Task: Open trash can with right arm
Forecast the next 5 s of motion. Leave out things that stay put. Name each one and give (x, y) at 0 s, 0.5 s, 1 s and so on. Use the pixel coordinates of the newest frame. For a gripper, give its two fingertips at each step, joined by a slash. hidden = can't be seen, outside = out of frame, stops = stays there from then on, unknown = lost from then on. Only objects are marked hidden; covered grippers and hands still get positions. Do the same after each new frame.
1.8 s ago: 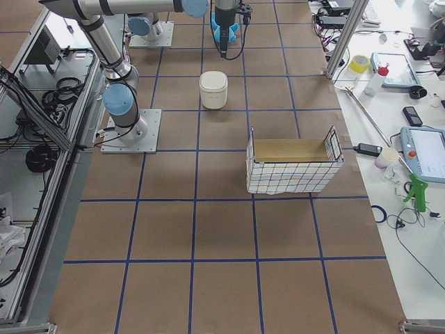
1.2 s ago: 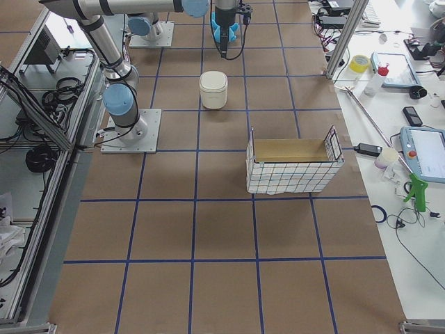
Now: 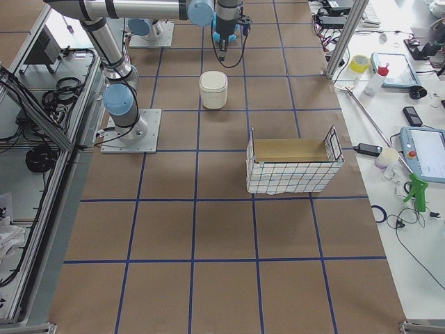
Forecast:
robot gripper: (222, 61)/(222, 60) (219, 71)/(220, 70) (217, 81)/(217, 80) (215, 85)/(216, 84) (215, 87)/(215, 86) (214, 88)/(215, 86) (214, 88)/(215, 86) (214, 87)/(215, 85) (215, 80)/(216, 78) (217, 72)/(218, 71) (222, 64)/(223, 62)

